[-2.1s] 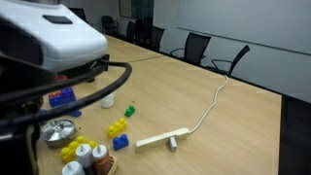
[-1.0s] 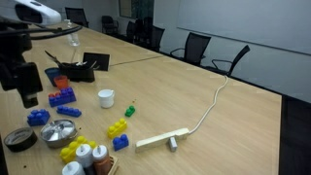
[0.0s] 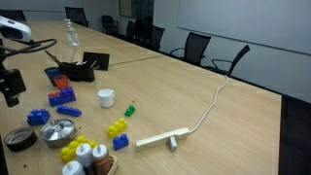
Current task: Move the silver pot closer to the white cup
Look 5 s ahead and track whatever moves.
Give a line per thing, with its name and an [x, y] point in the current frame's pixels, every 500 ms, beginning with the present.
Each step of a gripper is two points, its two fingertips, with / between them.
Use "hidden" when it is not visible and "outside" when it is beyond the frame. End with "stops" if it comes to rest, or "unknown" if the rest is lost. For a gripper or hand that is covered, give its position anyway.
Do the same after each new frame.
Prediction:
gripper: [15, 104]/outside [19, 111]/outside [18, 102]/outside [22, 103]/outside [24, 112]/outside [22, 114]/outside [27, 119]/[3, 115] [36, 121]/[15, 116] [45, 123]/[25, 118] [46, 126]/[27, 120] [47, 127]/[28, 121]

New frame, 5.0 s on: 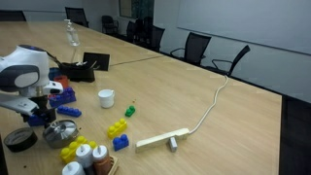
silver pot with lid: [60, 134] [62, 134] [61, 133] [61, 132] [61, 132] [60, 133] [58, 125] [65, 116] [72, 110] [80, 108] [83, 109]
gripper: [47, 127]/[28, 121] [49, 129]/[30, 124] [50, 128]/[33, 124] [49, 127]/[43, 125] [49, 127]/[48, 127] [48, 130]/[47, 130] [46, 122]/[44, 122] [48, 114]/[46, 114] [54, 108]/[52, 108] [62, 111]/[60, 111] [67, 114]/[65, 114]

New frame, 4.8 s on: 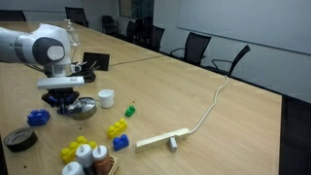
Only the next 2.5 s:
silver pot with lid: [83, 108] [84, 110] [87, 113] [91, 117] [94, 120] [97, 118]
gripper: [65, 112]/[64, 113] [69, 115]/[67, 115] [72, 119]/[71, 120] [77, 122]/[76, 122] [82, 126]/[80, 126] [86, 124]/[77, 129]

